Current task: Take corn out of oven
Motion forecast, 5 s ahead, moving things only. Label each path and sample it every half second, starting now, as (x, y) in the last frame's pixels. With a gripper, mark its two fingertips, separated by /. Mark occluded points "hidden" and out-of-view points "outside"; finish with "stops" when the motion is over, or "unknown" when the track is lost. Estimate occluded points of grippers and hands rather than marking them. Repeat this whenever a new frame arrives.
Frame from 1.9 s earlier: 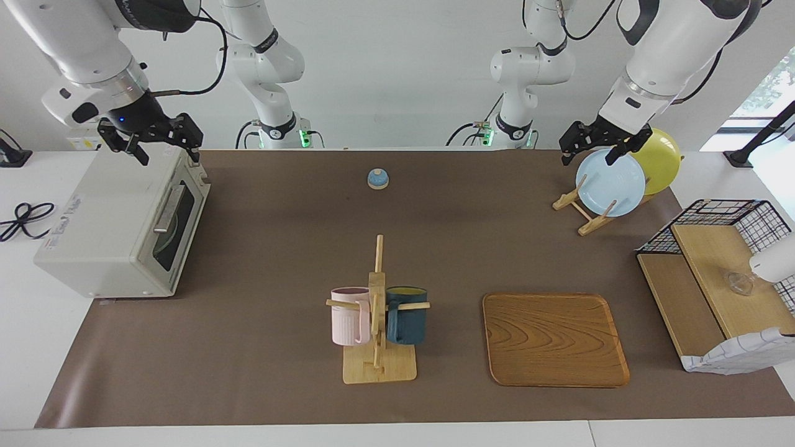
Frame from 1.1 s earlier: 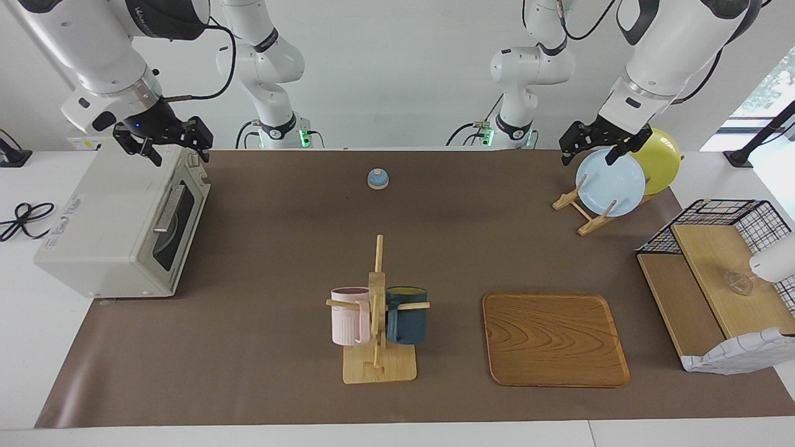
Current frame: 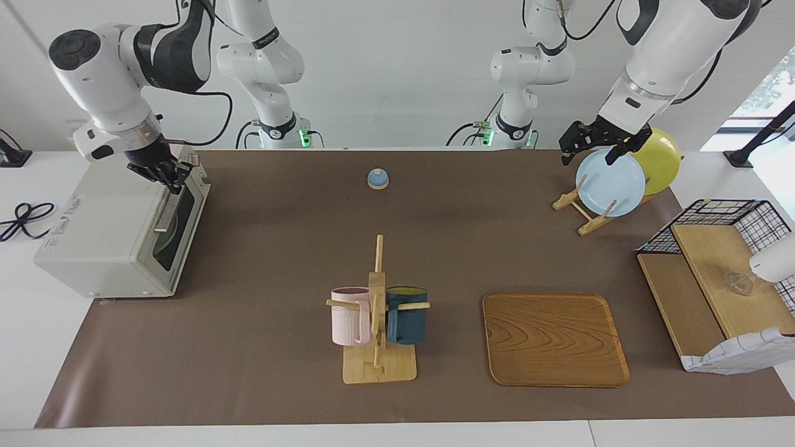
toaster oven door: (175, 226) (175, 226) (175, 226) (178, 226) (185, 227) (200, 232) (213, 241) stops
pale green plate: hidden hidden hidden hidden (157, 231) (161, 231) (170, 233) (173, 233) stops
yellow corn cob: hidden hidden hidden hidden (153, 228) (157, 228) (167, 229) stops
robot's right gripper: (176, 190)/(177, 190) (176, 202)/(177, 202) (172, 201)/(172, 201) (170, 202)/(171, 202) (201, 210)/(201, 210) (237, 238)/(237, 238) (251, 254)/(252, 254) (257, 253)/(257, 252) (223, 232)/(246, 231) (204, 232)/(223, 231) (201, 234)/(217, 233)

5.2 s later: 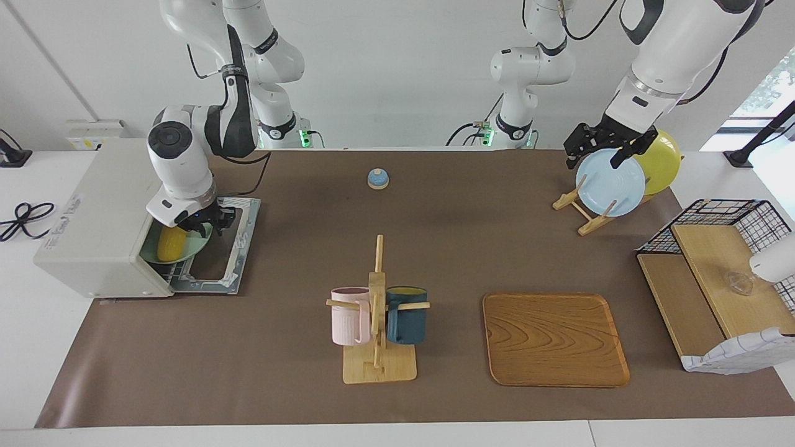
pale green plate: (176, 235) (175, 239) (191, 242) (258, 229) (316, 227) (369, 231) (385, 232) stops
yellow corn cob: (173, 231) (171, 236) (184, 240) (248, 229) (307, 227) (366, 231) (384, 232) stops
robot's left gripper: (574, 165)/(615, 163) (575, 165)/(616, 164) (576, 166)/(617, 164) (585, 167)/(626, 165) (596, 170)/(636, 166) (604, 172)/(643, 168) (604, 174)/(644, 170) (559, 187)/(600, 187) (461, 204)/(500, 207) (400, 221)/(435, 225) (377, 241)/(411, 244)
robot's right gripper: (203, 235)/(219, 233) (205, 232)/(206, 232) (225, 227)/(226, 227) (316, 218)/(317, 218) (400, 228)/(400, 228) (415, 230)/(417, 230) (399, 231)/(423, 234) (323, 237)/(332, 237) (279, 246)/(280, 246) (258, 249)/(258, 249) (251, 249)/(251, 249)

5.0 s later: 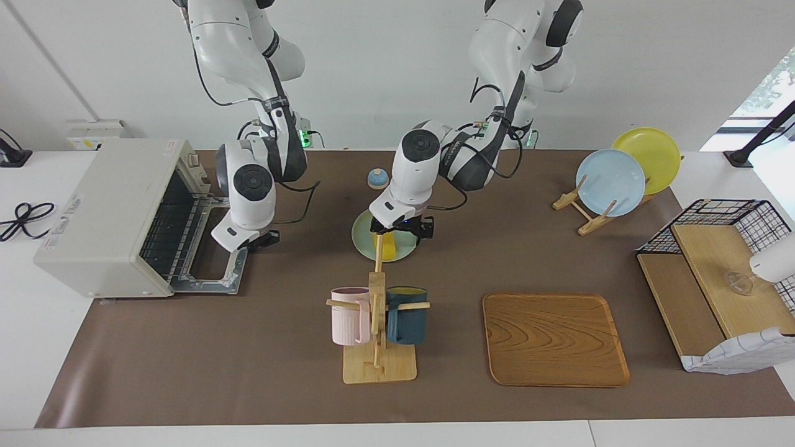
toaster oven door: (216, 245) (193, 229) (175, 226) stops
yellow corn cob: (384, 232) (384, 232) (388, 232) (388, 232) (459, 245) (544, 288) (556, 323) (553, 331) stops
robot's left gripper: (375, 241)/(408, 244) (373, 244)/(405, 246) (377, 247)/(400, 247) (382, 246)/(401, 246) (484, 257)/(505, 254) (544, 311)/(564, 308) (554, 344)/(573, 341) (552, 351)/(572, 349) (549, 345)/(585, 342) (573, 270)/(613, 269) (578, 179)/(619, 175)
robot's right gripper: (251, 249)/(251, 249) (211, 218)/(211, 218) (168, 205)/(168, 205) (172, 176)/(180, 175) (160, 169)/(203, 162) (156, 168)/(203, 162) (175, 166)/(221, 161) (168, 167)/(213, 163) (161, 172)/(207, 169) (157, 171)/(203, 168) (153, 169)/(200, 168)

